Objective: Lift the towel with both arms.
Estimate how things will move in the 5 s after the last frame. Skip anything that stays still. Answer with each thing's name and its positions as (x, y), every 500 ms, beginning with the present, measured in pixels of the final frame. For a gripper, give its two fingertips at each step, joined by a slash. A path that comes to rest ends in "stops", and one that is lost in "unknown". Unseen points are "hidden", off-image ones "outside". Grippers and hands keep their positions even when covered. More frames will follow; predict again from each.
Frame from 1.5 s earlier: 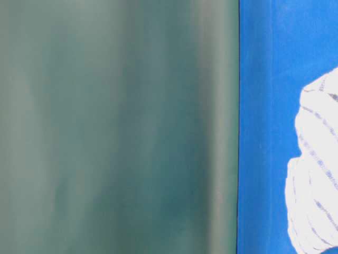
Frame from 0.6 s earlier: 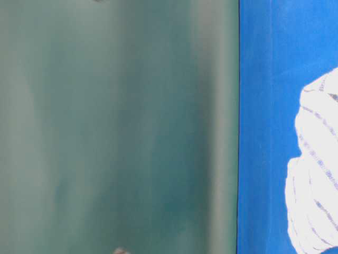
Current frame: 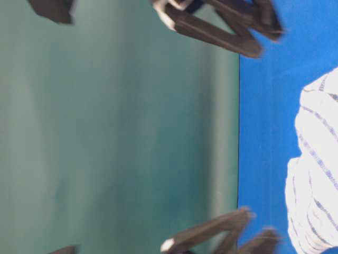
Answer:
white towel with blue stripes: (320, 167) (321, 166) (322, 164) (274, 169) (214, 176) (235, 177) (272, 177) (310, 177) (317, 177) stops
left gripper: (251, 213)/(277, 234) (291, 214)/(305, 229) (330, 216)/(333, 223) (263, 213)/(262, 221) (170, 210)/(168, 218) (119, 210)/(118, 217) (77, 210)/(77, 216) (35, 211)/(37, 216) (126, 220)/(128, 228) (244, 232)/(245, 242) (337, 244)/(337, 253)
right gripper: (260, 53)/(281, 35) (296, 60)/(307, 48) (331, 67)/(333, 60) (264, 71)/(265, 64) (172, 73)/(174, 66) (117, 74)/(121, 68) (71, 76)/(75, 71) (24, 78)/(30, 73) (117, 91)/(122, 83) (240, 107)/(243, 96) (337, 117)/(337, 104)

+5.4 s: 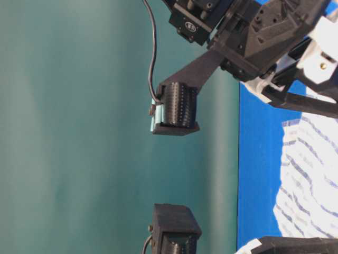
white towel with blue stripes: (317, 177) (317, 177) (277, 168) (171, 152) (88, 139) (173, 136) (276, 135) (312, 135) stops
left gripper: (337, 244)/(337, 253) outside (228, 233)/(227, 240) (102, 220)/(102, 227) (3, 210)/(3, 217) (10, 205)/(13, 211) (51, 211)/(56, 217) (144, 218)/(147, 227) (265, 223)/(266, 236) (337, 228)/(337, 241) (337, 236)/(337, 243)
right gripper: (337, 115)/(337, 101) (337, 112)/(337, 107) (252, 117)/(255, 112) outside outside (4, 67)/(8, 62) (37, 68)/(42, 63) (131, 68)/(134, 61) (260, 68)/(261, 57) (337, 70)/(337, 58) (337, 72)/(337, 65)

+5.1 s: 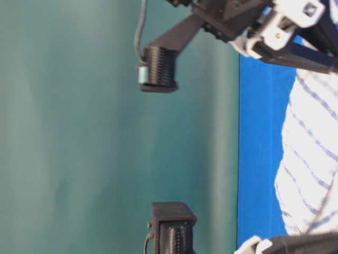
white towel with blue stripes: (314, 135) (260, 137) (136, 130) (85, 130) (81, 131) (238, 125) (315, 122) stops
left gripper: (337, 237)/(337, 243) (208, 230)/(208, 237) (54, 231)/(54, 239) outside outside (4, 231)/(8, 237) (73, 227)/(81, 234) (206, 220)/(231, 239) (306, 216)/(318, 241) (335, 220)/(335, 238) (331, 226)/(331, 234)
right gripper: (337, 72)/(337, 66) (212, 80)/(215, 74) (50, 64)/(54, 58) outside outside (0, 57)/(2, 52) (60, 59)/(68, 53) (200, 52)/(220, 39) (305, 46)/(315, 31) (337, 48)/(337, 36) (337, 53)/(337, 47)

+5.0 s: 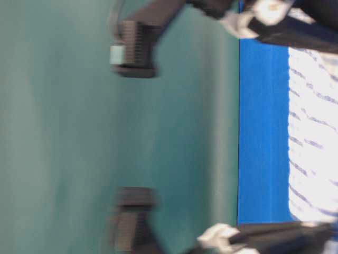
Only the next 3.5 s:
white towel with blue stripes: (317, 122) (219, 130) (132, 140) (119, 138) (240, 148) (319, 143) stops
left gripper: (331, 226)/(331, 234) (114, 233)/(113, 240) outside outside outside outside outside (173, 220)/(186, 244)
right gripper: (337, 53)/(337, 47) (151, 62)/(154, 56) outside outside outside outside outside (177, 52)/(189, 41)

